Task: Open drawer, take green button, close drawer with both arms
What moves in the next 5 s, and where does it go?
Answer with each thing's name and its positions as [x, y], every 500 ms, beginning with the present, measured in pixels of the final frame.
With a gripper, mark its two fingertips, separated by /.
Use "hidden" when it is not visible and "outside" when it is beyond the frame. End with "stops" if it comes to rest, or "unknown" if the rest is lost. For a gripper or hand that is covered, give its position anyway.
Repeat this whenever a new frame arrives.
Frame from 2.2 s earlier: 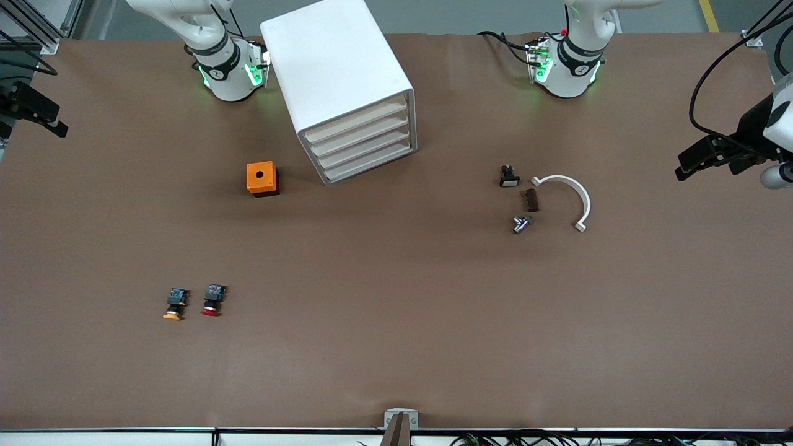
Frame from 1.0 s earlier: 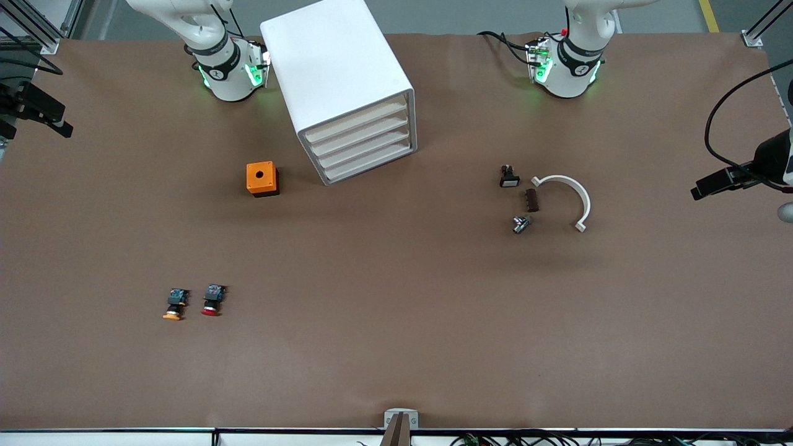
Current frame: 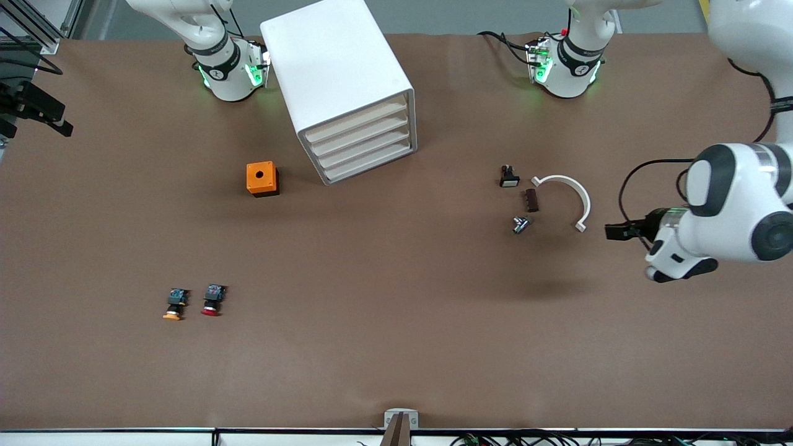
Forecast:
robot's left gripper: [610, 227]/[647, 218] [553, 228]/[588, 215] [495, 227]/[521, 202] [454, 219]/[466, 185] [427, 202]/[429, 172] [413, 186]/[412, 160] [401, 173]/[398, 151] [395, 156]/[393, 143] [394, 142]/[392, 131] [392, 129]/[391, 123] [393, 129]/[393, 128]
robot's right gripper: [17, 133]/[69, 132] [20, 130]/[71, 131] [20, 131]/[71, 132] [18, 133]/[70, 133] [12, 130]/[65, 129] [25, 146]/[76, 145] [37, 172]/[85, 173] [43, 192]/[90, 194] [48, 198]/[93, 201] [64, 193]/[107, 203] [131, 184]/[169, 205]

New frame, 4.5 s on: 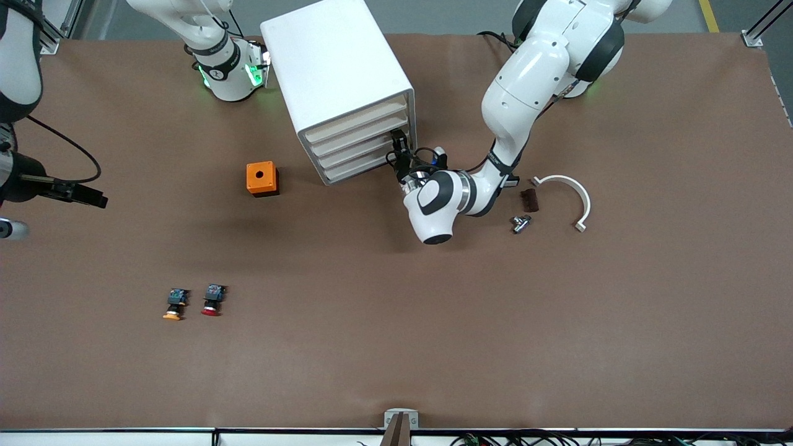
white drawer: [352, 125] [355, 133] [359, 140] [362, 148] [365, 155] [368, 162] stops
green button: hidden hidden hidden [384, 160] [387, 168] [389, 176] [389, 176] [389, 176] [389, 176] [345, 210] [301, 244]
robot's left gripper: [392, 129]/[391, 123] [393, 129]/[392, 127] [397, 144]/[397, 141] [408, 167]/[408, 165] [409, 175]/[408, 167] [413, 195]/[416, 174] [423, 226]/[434, 197] [433, 249]/[451, 220] [422, 267]/[444, 241] [409, 259]/[434, 237] [409, 248]/[436, 230]
robot's right gripper: [60, 194]/[104, 203] [124, 184]/[162, 205] [216, 182]/[247, 207] [267, 175]/[295, 201] [319, 171]/[346, 195] [363, 165]/[387, 188] [372, 159]/[396, 180] [377, 161]/[399, 182] [385, 170]/[396, 180] [387, 178]/[399, 187] [315, 229]/[331, 235]

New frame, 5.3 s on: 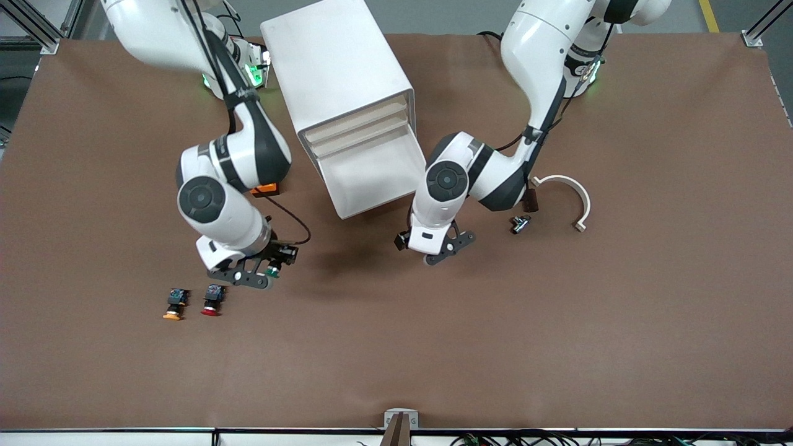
white drawer: [368, 162] [368, 162] [364, 155] [358, 139] [353, 128] stops
green button: [274, 265] [254, 290] [249, 299] stops
robot's left gripper: [407, 244]/[435, 228] [387, 223]/[416, 208] [374, 205]/[402, 192] [363, 193]/[391, 178] [353, 182]/[379, 166] [349, 178]/[373, 160] [346, 175]/[369, 156] [348, 180]/[371, 161] [372, 209]/[400, 191] [438, 219]/[472, 200] [566, 182]/[609, 173]
robot's right gripper: [272, 256]/[289, 260] [248, 284]/[264, 285] [243, 293]/[259, 294] [239, 302]/[254, 302] [240, 304]/[256, 304] [233, 304]/[249, 304] [236, 303]/[252, 303] [230, 303]/[257, 303] [189, 296]/[227, 295] [103, 245]/[146, 246] [57, 211]/[105, 213]

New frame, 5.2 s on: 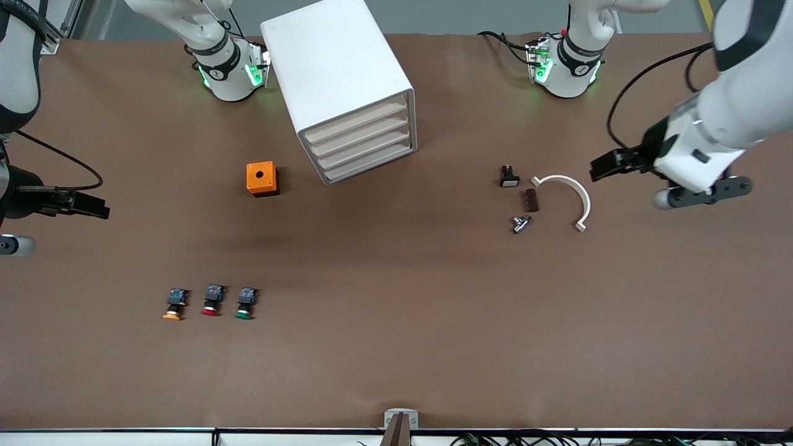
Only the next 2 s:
robot's left gripper: [594, 178]/[639, 170] [659, 174]/[705, 169] [663, 167]/[712, 162] [668, 154]/[719, 150] [669, 155]/[720, 151]
robot's right gripper: [57, 211]/[105, 214] [34, 202]/[84, 206] [28, 190]/[79, 194] [20, 161]/[71, 166] [15, 143]/[67, 146]

